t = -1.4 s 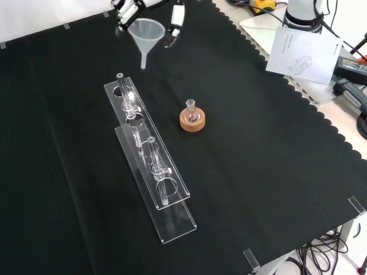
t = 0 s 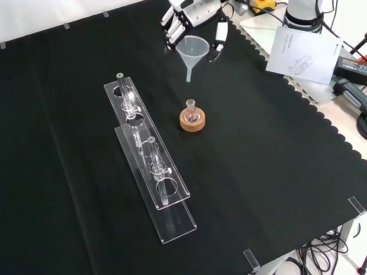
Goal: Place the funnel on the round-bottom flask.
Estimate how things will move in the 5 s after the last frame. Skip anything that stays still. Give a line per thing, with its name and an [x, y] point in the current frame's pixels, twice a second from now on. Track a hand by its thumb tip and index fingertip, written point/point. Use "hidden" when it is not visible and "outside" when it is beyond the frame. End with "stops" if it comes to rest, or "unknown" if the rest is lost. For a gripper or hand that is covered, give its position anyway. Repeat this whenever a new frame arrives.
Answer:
translucent plastic funnel: [192, 53] [194, 65] [193, 70] [191, 73] [191, 78] [190, 80] [188, 79] [191, 82] [193, 84] [193, 87] [191, 84]
white five-fingered robot hand: [211, 60]/[170, 50] [212, 71]/[172, 63] [211, 77]/[173, 69] [208, 79]/[170, 72] [209, 84]/[170, 77] [208, 86]/[169, 79] [205, 85]/[167, 79] [208, 87]/[170, 82] [210, 89]/[172, 85] [211, 92]/[173, 87] [208, 89]/[170, 84]

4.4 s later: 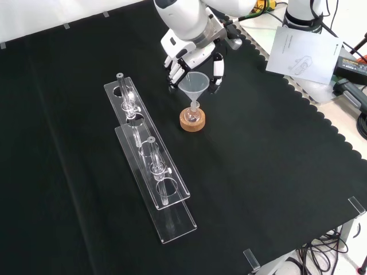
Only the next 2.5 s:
translucent plastic funnel: [194, 87] [191, 85] [191, 85] [189, 89] stops
white five-fingered robot hand: [211, 92]/[173, 88] [209, 89]/[170, 85] [208, 89]/[170, 85] [212, 92]/[169, 90] [216, 92]/[167, 89] [216, 84]/[163, 76]

